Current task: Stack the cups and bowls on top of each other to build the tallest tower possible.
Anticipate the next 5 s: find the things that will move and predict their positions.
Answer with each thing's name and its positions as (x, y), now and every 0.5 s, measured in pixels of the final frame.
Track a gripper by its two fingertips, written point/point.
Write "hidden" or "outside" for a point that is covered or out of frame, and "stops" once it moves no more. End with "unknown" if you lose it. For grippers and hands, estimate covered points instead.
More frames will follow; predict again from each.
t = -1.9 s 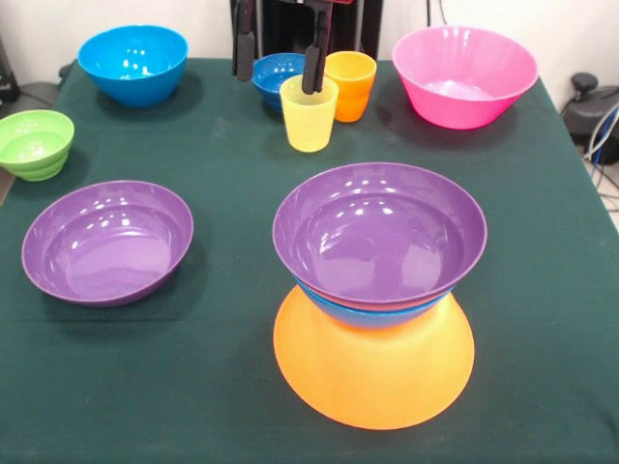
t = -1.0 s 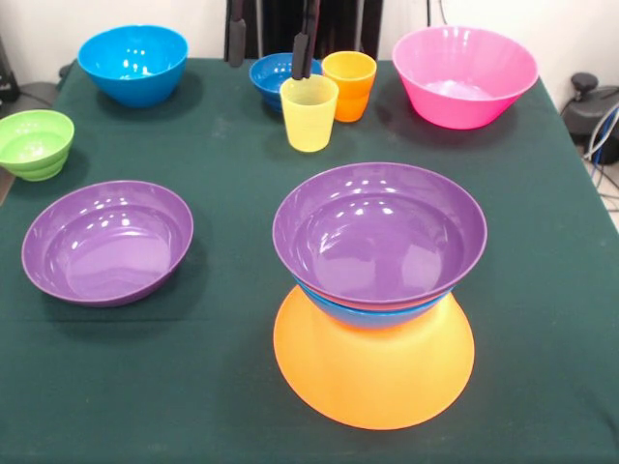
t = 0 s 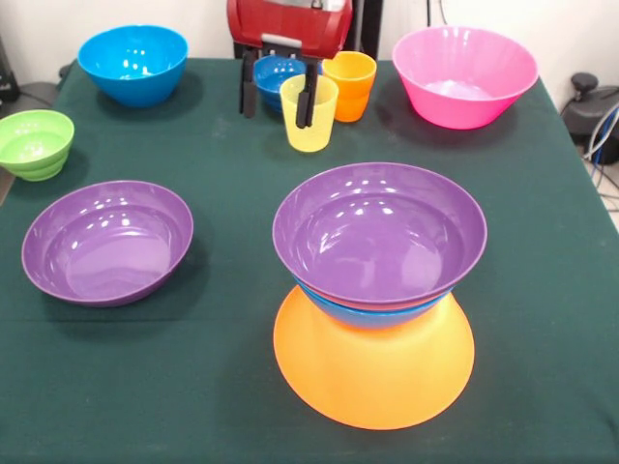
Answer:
yellow cup: (309, 113) (309, 113) (309, 113) (309, 113) (309, 113) (309, 113) (309, 113) (309, 113) (304, 112) (322, 91) (331, 70)
red gripper with black fingers: (248, 116)/(304, 127) (261, 108)/(313, 118) (277, 98)/(326, 109) (290, 94)/(336, 104) (304, 89)/(346, 100) (304, 97)/(344, 109) (298, 106)/(339, 117) (304, 107)/(339, 118) (323, 106)/(335, 112) (342, 84)/(358, 93) (354, 60)/(371, 72)

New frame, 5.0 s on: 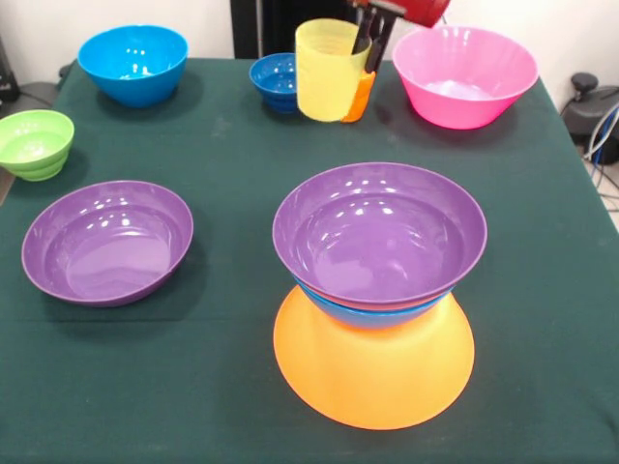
yellow cup: (331, 70) (340, 51) (367, 49) (400, 101) (412, 180) (408, 206) (397, 185) (381, 174) (365, 176) (369, 189) (387, 204)
red gripper with black fingers: (354, 60)/(371, 72) (373, 37)/(395, 47) (410, 31)/(437, 42) (448, 83)/(476, 94) (453, 165)/(480, 176) (443, 195)/(469, 206) (429, 178)/(454, 189) (412, 169)/(437, 180) (396, 172)/(420, 182) (398, 185)/(422, 193) (416, 200)/(440, 207)

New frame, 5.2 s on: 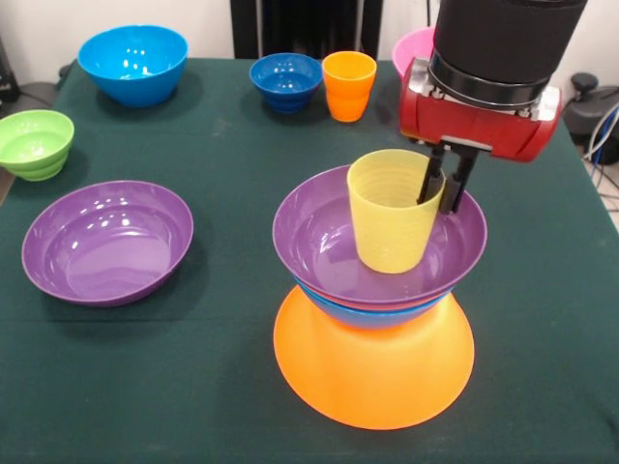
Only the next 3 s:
yellow cup: (395, 210) (397, 213) (388, 214) (381, 215) stops
red gripper with black fingers: (424, 205)/(448, 213) (426, 207)/(450, 215) (417, 208)/(441, 216) (392, 209)/(460, 225) (395, 206)/(464, 223) (400, 180)/(475, 197) (405, 125)/(484, 143)

